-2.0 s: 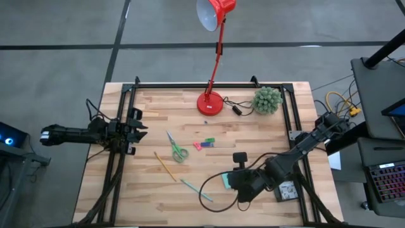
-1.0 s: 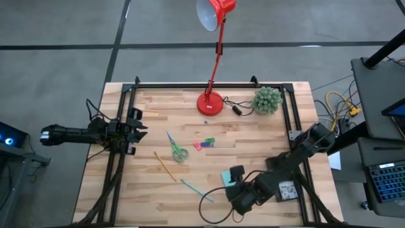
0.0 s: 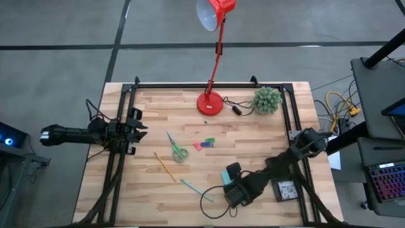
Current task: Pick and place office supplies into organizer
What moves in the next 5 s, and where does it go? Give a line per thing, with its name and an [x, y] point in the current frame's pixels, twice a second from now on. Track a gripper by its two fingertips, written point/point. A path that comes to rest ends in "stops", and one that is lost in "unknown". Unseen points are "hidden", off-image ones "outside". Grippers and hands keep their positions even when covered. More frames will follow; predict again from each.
light blue sticky note pad: [232, 178] [232, 177] [232, 176] [233, 176] [233, 175] [234, 180] [234, 184] stops
robot's right gripper: [236, 186]/[233, 178] [236, 185]/[235, 183] [235, 185]/[235, 185] [235, 180]/[235, 180] [235, 180]/[235, 180] [235, 181]/[235, 181] [237, 182]/[237, 181] [239, 199]/[237, 192] [242, 197]/[239, 187] [242, 196]/[239, 186] [240, 195]/[239, 191]

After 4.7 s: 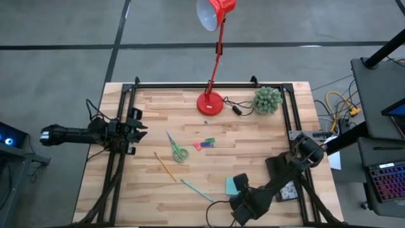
light blue sticky note pad: [235, 186] [234, 186] [235, 188] [236, 189] [236, 189] [236, 189] [236, 190] [236, 190] [235, 188] [240, 188] [257, 189]
robot's right gripper: [241, 195]/[238, 187] [236, 195]/[236, 194] [237, 197]/[237, 197] [236, 197]/[236, 197] [236, 193]/[236, 193] [233, 199]/[232, 197] [235, 203]/[233, 191] [236, 200]/[234, 190] [236, 196]/[236, 195] [241, 191]/[241, 190] [257, 193]/[257, 192]

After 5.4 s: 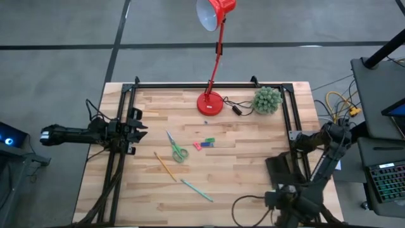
light blue sticky note pad: [280, 192] [287, 189] [287, 186] [287, 186] [287, 186] hidden hidden hidden [288, 186] stops
robot's left gripper: [149, 128]/[148, 132] [149, 128]/[148, 132] [149, 128]/[148, 132] [149, 128]/[148, 132] [149, 128]/[148, 132] [149, 128]/[148, 132] [149, 128]/[148, 132] [149, 129]/[149, 132] [155, 131]/[155, 134] [161, 129]/[161, 132] [184, 125]/[184, 133]
robot's right gripper: [277, 199]/[277, 198] [285, 192]/[285, 192] [285, 189]/[286, 185] [291, 197]/[291, 190] [284, 200]/[284, 193] [244, 182]/[247, 176] [220, 195]/[220, 191] [209, 172]/[209, 169] [240, 141]/[240, 138] [247, 131]/[248, 127] [246, 129]/[247, 125]

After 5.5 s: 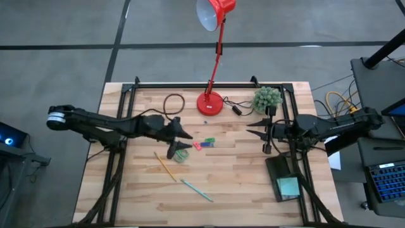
green-handled scissors: [177, 149] [177, 149] [177, 149] [177, 149] [177, 149] hidden [180, 148] [204, 149] [211, 150] stops
robot's left gripper: [194, 139]/[193, 146] [188, 157]/[186, 165] [182, 163]/[180, 171] [181, 161]/[180, 168] [182, 159]/[181, 166] [182, 163]/[182, 164] [190, 159]/[190, 160] [209, 161]/[209, 161] [211, 164]/[211, 165] stops
robot's right gripper: [246, 129]/[247, 126] [246, 130]/[246, 127] [246, 130]/[246, 127] [246, 130]/[246, 126] [246, 130]/[246, 127] [246, 130]/[246, 127] [248, 127]/[248, 124] [254, 134]/[254, 131] [244, 144]/[244, 141] [223, 152]/[223, 145] [215, 149]/[215, 140]

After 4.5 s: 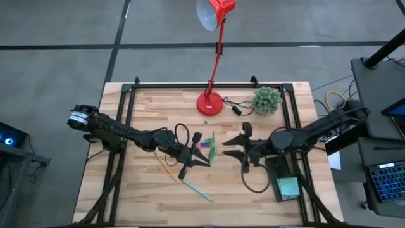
green-handled scissors: [212, 151] [212, 151] [213, 151] [217, 146] [228, 140] [245, 138] [261, 144] [276, 149] [279, 155] [280, 157] [281, 159]
robot's left gripper: [211, 164]/[211, 164] [211, 164]/[211, 164] [211, 164]/[211, 164] [211, 162]/[211, 164] [214, 151]/[212, 161] [213, 149]/[211, 160] [213, 149]/[211, 159] [213, 148]/[211, 159] [212, 145]/[211, 155] stops
robot's right gripper: [223, 152]/[223, 145] [215, 149]/[215, 140] [213, 151]/[212, 144] [212, 145]/[212, 144] [228, 131]/[228, 130] [249, 128]/[249, 127] [262, 136]/[262, 136] [276, 139]/[276, 138] [278, 145]/[278, 145] [278, 149]/[278, 148] [279, 150]/[279, 150]

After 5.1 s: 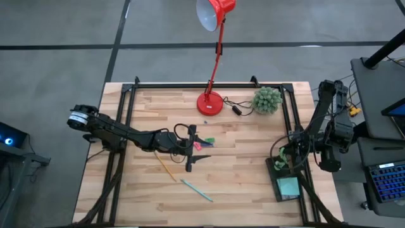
robot's left gripper: [212, 145]/[212, 155] [212, 145]/[211, 156] [215, 151]/[212, 162] [245, 159]/[242, 169] [264, 161]/[262, 169] [266, 164]/[266, 164] [267, 165]/[266, 168] [267, 162]/[265, 169] [261, 163]/[260, 165] [243, 159]/[242, 160] [224, 153]/[224, 154]

